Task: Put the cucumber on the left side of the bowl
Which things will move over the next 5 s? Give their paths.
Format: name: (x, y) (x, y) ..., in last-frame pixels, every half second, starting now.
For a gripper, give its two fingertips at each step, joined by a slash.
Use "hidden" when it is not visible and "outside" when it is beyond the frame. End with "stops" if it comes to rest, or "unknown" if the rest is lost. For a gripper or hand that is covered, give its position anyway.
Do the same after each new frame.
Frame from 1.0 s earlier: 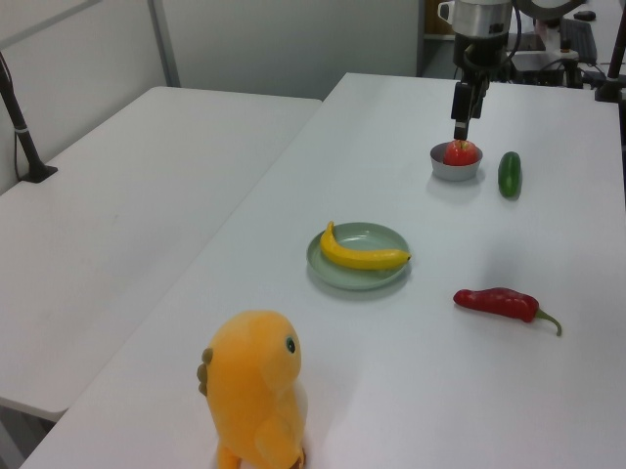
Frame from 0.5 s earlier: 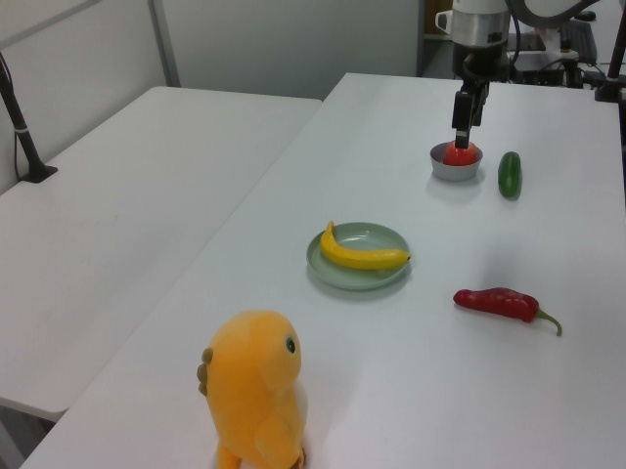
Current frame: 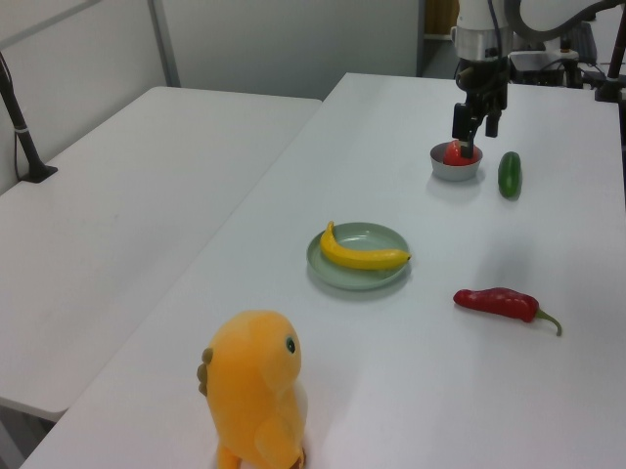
green cucumber: (510, 174) (510, 174) (510, 174) (510, 174) (510, 174) (510, 174) (512, 174) (523, 165) (542, 144) (506, 103) (472, 135)
gripper: (492, 137)/(468, 156) (508, 134)/(476, 148) (515, 140)/(477, 149) (535, 128)/(497, 134) (531, 144)/(494, 151) (531, 158)/(495, 168) (526, 171)/(501, 179) (522, 172)/(505, 180) (551, 141)/(536, 149) (512, 106)/(501, 111) (477, 137)/(472, 145)

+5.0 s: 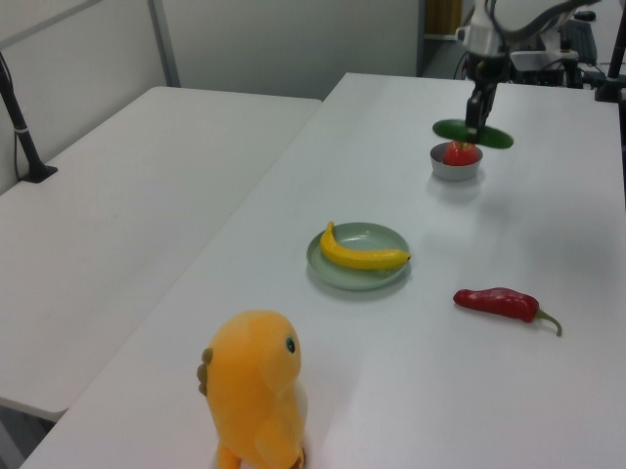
green cucumber: (472, 134) (457, 158) (450, 180) (452, 191) stops
gripper: (478, 136)/(473, 143) (454, 168)/(450, 177) (454, 175)/(451, 187) (455, 168)/(449, 188) (445, 171)/(436, 191) (444, 143)/(428, 160) (471, 115)/(454, 131) (470, 115)/(458, 136) (469, 119)/(457, 141) (468, 125)/(456, 147) (468, 127)/(455, 148)

